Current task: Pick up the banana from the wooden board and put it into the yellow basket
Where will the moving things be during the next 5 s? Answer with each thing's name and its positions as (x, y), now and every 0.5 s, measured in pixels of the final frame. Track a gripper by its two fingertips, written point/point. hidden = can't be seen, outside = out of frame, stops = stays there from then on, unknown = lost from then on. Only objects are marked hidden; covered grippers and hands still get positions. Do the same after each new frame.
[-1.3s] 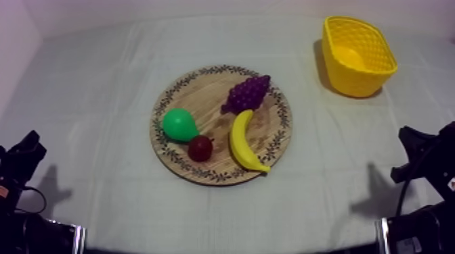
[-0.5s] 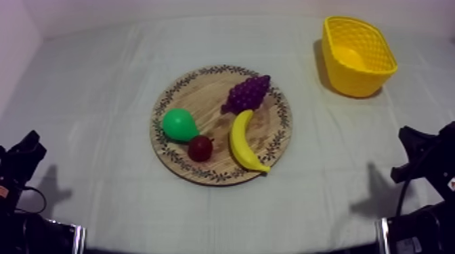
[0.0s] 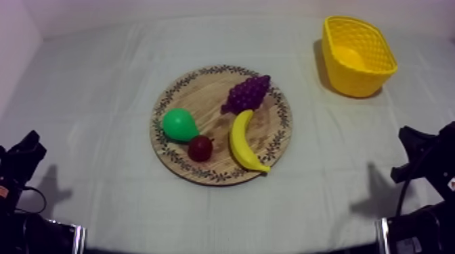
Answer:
robot's right gripper: (402, 131)/(402, 131) (402, 130)/(403, 130) (410, 117)/(410, 117) (426, 68)/(427, 68) (407, 10)/(407, 9) (361, 9)/(362, 9) (312, 46)/(312, 46) (271, 63)/(272, 63) (263, 68)/(263, 68) (256, 73)/(271, 68) (232, 88)/(287, 69)

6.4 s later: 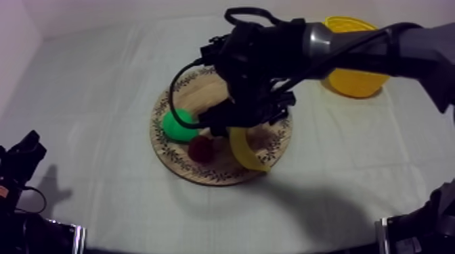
yellow banana: (244, 143) (254, 137) (263, 132) (273, 126) (291, 84) (322, 43) (351, 33) (378, 31) (366, 45) (355, 60) (353, 61)
robot's right gripper: (225, 135)/(269, 117) (222, 141)/(258, 124) (234, 132)/(249, 125) (245, 117)/(261, 110) (256, 74)/(275, 67) (293, 25)/(312, 22) outside (359, 14)/(374, 16) (352, 20)/(384, 26) (393, 8)/(405, 13) (425, 28)/(433, 33)

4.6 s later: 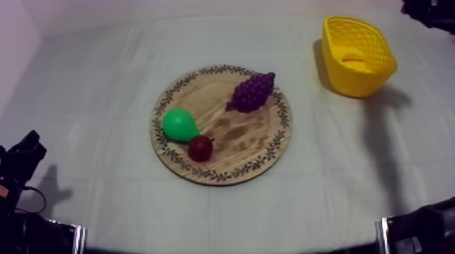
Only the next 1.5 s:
robot's right gripper: (403, 9)/(412, 14) (425, 39)/(434, 44) (410, 106)/(419, 105) (406, 126)/(407, 126)

